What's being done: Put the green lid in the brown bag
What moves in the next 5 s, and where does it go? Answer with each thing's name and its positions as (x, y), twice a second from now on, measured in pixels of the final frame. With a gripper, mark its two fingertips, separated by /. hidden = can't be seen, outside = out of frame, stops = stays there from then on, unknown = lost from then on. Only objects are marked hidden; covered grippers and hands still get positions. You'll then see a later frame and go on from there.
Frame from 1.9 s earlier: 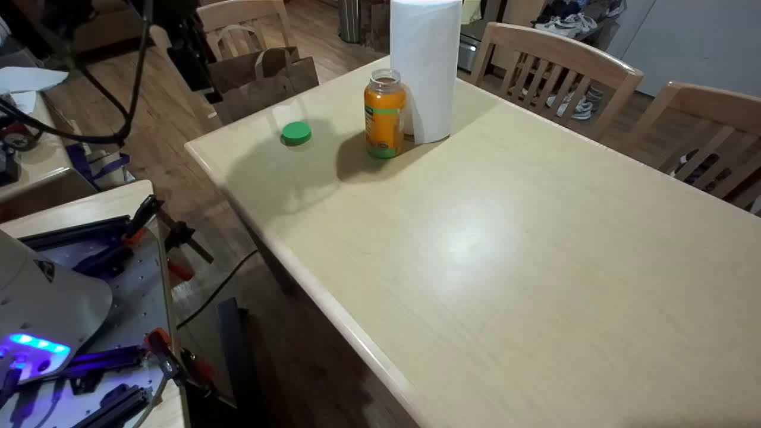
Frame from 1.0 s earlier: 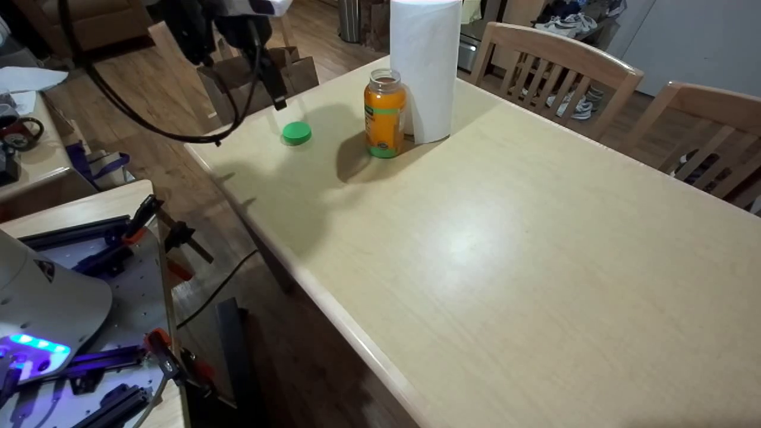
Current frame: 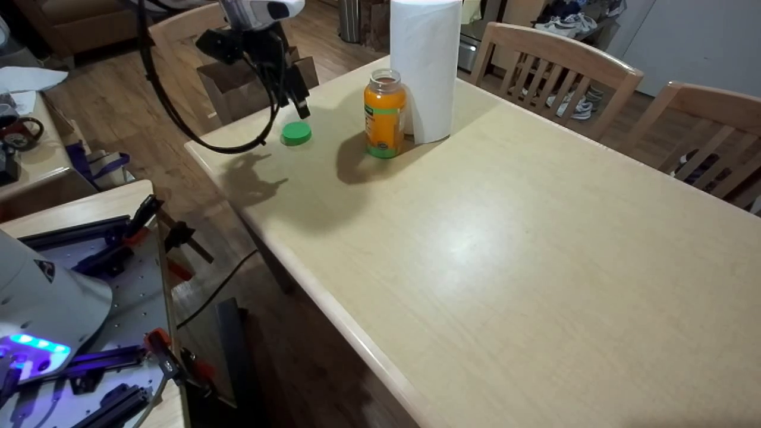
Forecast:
gripper: (305, 116)/(286, 106) (297, 106)/(273, 95) (310, 119)/(287, 108) (302, 133)/(280, 121) (298, 135)/(276, 122) (298, 136)/(277, 123) (298, 131)/(274, 120) (305, 123)/(281, 115) (312, 124)/(287, 116) (312, 128)/(288, 120) (312, 134)/(289, 125)

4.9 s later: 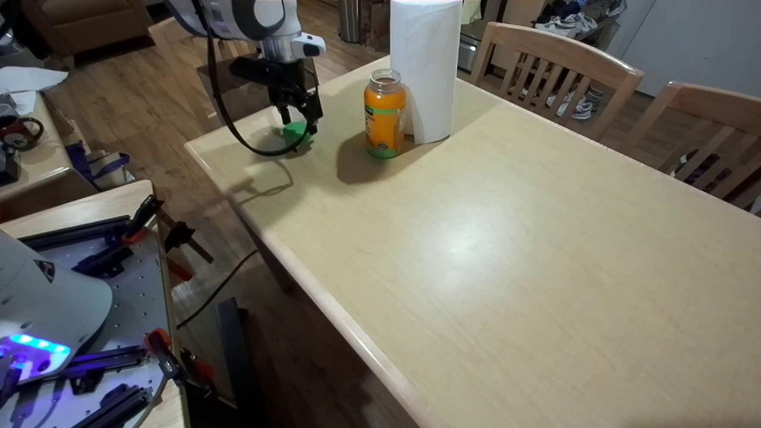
green lid: (296, 133) (300, 125) (304, 117) (295, 55) (293, 44) (274, 27) (256, 38) (248, 60) (246, 77) hidden hidden
gripper: (312, 133)/(289, 124) (310, 137)/(291, 129) (318, 120)/(299, 114) (310, 54)/(288, 55) (309, 42)/(286, 45) (288, 22)/(264, 29) (267, 32)/(244, 40) (261, 58)/(237, 63) (261, 78)/(236, 81) (263, 80)/(232, 82) (282, 49)/(252, 54)

